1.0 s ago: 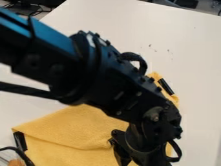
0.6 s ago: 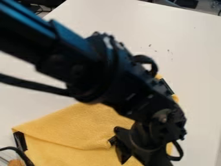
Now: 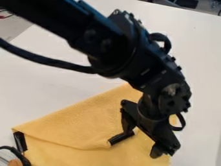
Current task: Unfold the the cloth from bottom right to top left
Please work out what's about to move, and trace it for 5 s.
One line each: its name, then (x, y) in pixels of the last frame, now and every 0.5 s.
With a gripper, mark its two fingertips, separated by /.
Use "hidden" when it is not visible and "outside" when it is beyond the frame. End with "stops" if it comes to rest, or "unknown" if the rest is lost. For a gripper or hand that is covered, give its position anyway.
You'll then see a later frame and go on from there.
yellow cloth with black tape: (109, 132) (109, 132) (109, 132) (109, 132) (108, 131) (104, 129) (98, 123) (95, 120) stops
black robot gripper: (127, 134)/(153, 157) (114, 127)/(139, 149) (109, 127)/(133, 147) (111, 129)/(128, 144) (116, 128)/(125, 136) (115, 116)/(120, 119) (98, 77)/(103, 79) (79, 75)/(84, 78) (79, 77)/(85, 80) (70, 55)/(83, 69) (61, 53)/(74, 68)

